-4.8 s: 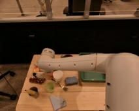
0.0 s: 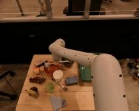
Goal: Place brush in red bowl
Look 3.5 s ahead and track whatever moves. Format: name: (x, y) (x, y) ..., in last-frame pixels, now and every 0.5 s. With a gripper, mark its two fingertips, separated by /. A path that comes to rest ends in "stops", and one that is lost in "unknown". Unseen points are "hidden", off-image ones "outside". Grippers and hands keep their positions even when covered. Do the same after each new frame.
white dish brush: (56, 63) (56, 63) (55, 63) (55, 64) (54, 64) (54, 65) (54, 65) (54, 67)
robot's right gripper: (55, 64)/(55, 63) (55, 64)/(55, 63) (55, 64)/(55, 64) (55, 65)/(55, 64) (54, 65)/(54, 64) (53, 66)/(53, 65) (53, 69)/(53, 63) (53, 72)/(54, 61)

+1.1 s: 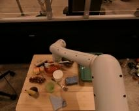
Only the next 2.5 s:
white dish brush: (55, 63) (55, 64) (54, 65) (53, 65) (54, 65) (55, 67)
robot's right gripper: (55, 64)/(55, 64) (55, 65)/(55, 64) (54, 65)/(54, 65) (53, 66)/(53, 65) (53, 70)/(54, 63) (53, 72)/(54, 61)

